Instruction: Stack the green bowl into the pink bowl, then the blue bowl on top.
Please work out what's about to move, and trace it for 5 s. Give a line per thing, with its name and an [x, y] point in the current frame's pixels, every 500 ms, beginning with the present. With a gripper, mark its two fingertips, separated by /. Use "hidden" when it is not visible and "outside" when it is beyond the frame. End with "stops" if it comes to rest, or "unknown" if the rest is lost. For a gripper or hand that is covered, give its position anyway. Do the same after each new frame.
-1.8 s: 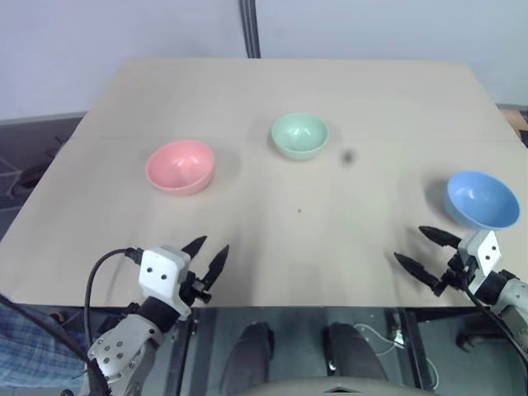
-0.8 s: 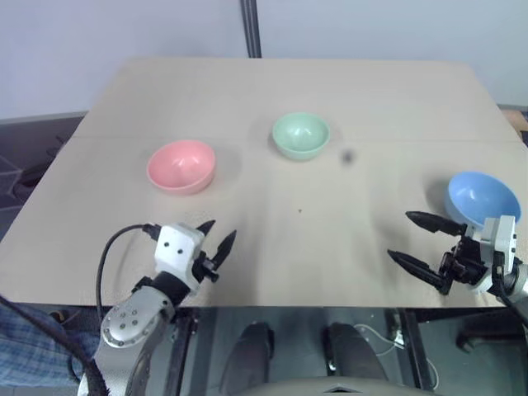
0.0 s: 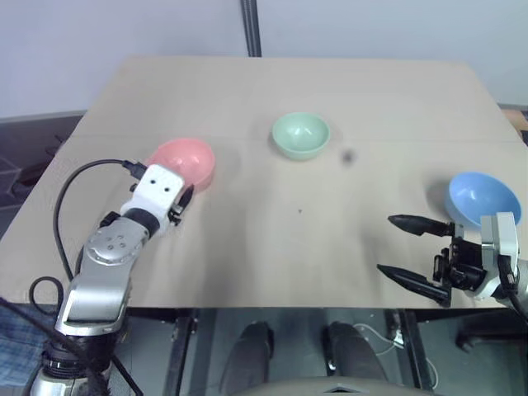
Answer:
pink bowl: [181, 166] [174, 163] [168, 164] [163, 166] [241, 188] [280, 196] [303, 204] [315, 207] [312, 203] stops
left gripper: [172, 177]/[194, 184] [184, 172]/[207, 182] [181, 173]/[210, 187] [181, 183]/[195, 192] [251, 214]/[255, 220] [276, 227]/[275, 233] [299, 226]/[290, 242] [305, 209]/[297, 236] [260, 177]/[270, 204] [208, 168]/[229, 188] [194, 178]/[216, 196]
right gripper: [377, 265]/[388, 218] [373, 263]/[388, 217] [372, 260]/[388, 216] [372, 259]/[388, 215] [373, 256]/[390, 214] [372, 255]/[389, 213] [370, 256]/[388, 214] [370, 256]/[388, 215] [371, 243]/[389, 204] [347, 212]/[364, 176] [292, 180]/[303, 142]

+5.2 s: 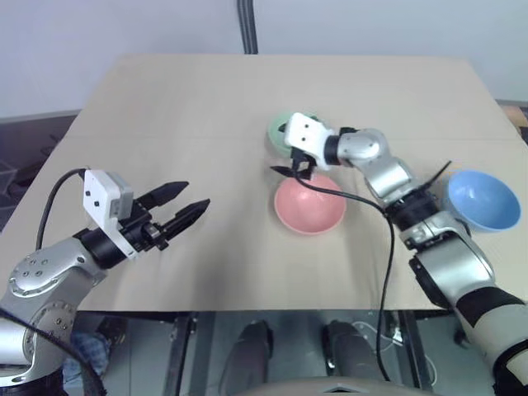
green bowl: [296, 135] [296, 134] [295, 133] [296, 130] [314, 189] [314, 211] stops
blue bowl: [482, 200] [479, 199] [476, 197] [479, 198] [481, 198] [484, 201] [486, 202] [492, 200] [438, 162] [370, 188] [331, 200]
left gripper: [189, 182]/[210, 199] [181, 181]/[205, 198] [181, 182]/[205, 199] [203, 185]/[225, 204] [230, 182]/[245, 206] [245, 178]/[257, 203] [270, 173]/[279, 200] [299, 166]/[304, 196] [295, 156]/[300, 185] [264, 153]/[273, 181] [254, 154]/[265, 181]
right gripper: [270, 167]/[278, 129] [274, 163]/[286, 139] [281, 154]/[288, 144] [288, 165]/[291, 157] [316, 227]/[315, 214] [341, 240]/[336, 209] [427, 216]/[436, 194] [454, 217]/[463, 205] [413, 194]/[427, 183] [363, 228]/[374, 214] [332, 239]/[334, 218]

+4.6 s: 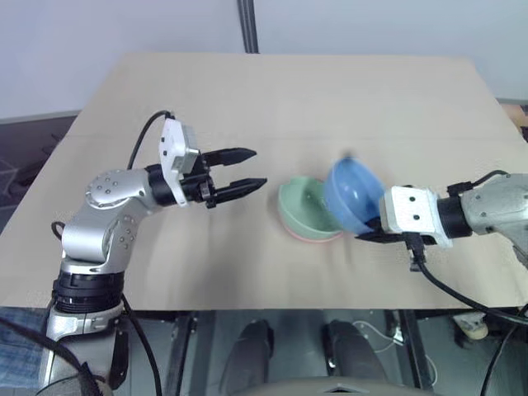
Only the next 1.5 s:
blue bowl: [356, 196] [324, 200] stops
left gripper: [257, 153]/[267, 180] [253, 154]/[265, 181] [245, 164]/[258, 189] [231, 180]/[247, 201]
right gripper: [354, 238]/[364, 223] [326, 239]/[327, 217] [352, 226]/[352, 203] [406, 215]/[412, 196]

